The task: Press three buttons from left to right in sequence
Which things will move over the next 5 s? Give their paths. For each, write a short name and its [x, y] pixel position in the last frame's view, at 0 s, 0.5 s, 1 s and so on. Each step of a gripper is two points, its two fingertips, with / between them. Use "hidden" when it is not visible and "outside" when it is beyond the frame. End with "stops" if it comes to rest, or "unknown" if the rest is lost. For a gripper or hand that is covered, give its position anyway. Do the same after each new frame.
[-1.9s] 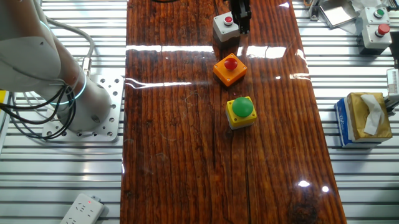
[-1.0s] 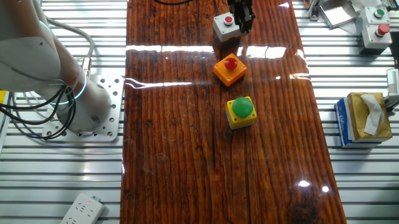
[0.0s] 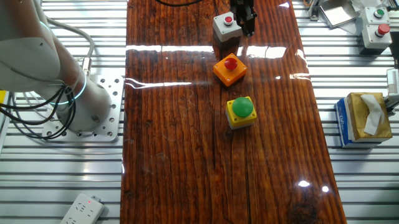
gripper: [238, 22]/[246, 37] [236, 14]/[247, 40] [231, 13]/[242, 39] [226, 13]/[237, 38] [224, 14]/[235, 38] [230, 17]/[240, 38] [233, 19]/[241, 39] [233, 20]/[242, 39] [232, 21]/[240, 41] stops

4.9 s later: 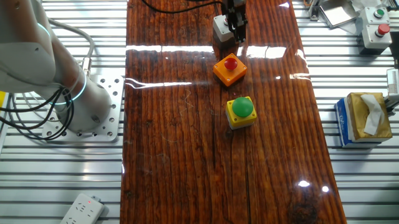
gripper: [230, 23]/[239, 42] [231, 22]/[239, 41] [230, 19]/[240, 42] [230, 22]/[238, 41] [229, 22]/[237, 42] [229, 22]/[237, 42] [230, 22]/[238, 41] [229, 22]/[237, 42] [229, 15]/[237, 35] [228, 13]/[236, 33] [223, 14]/[232, 32]

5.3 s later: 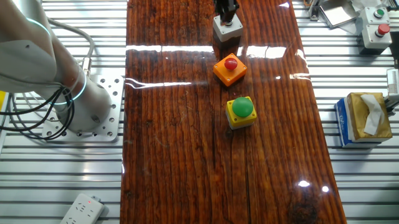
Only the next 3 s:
gripper: [217, 12]/[222, 22] [215, 12]/[215, 12] stops

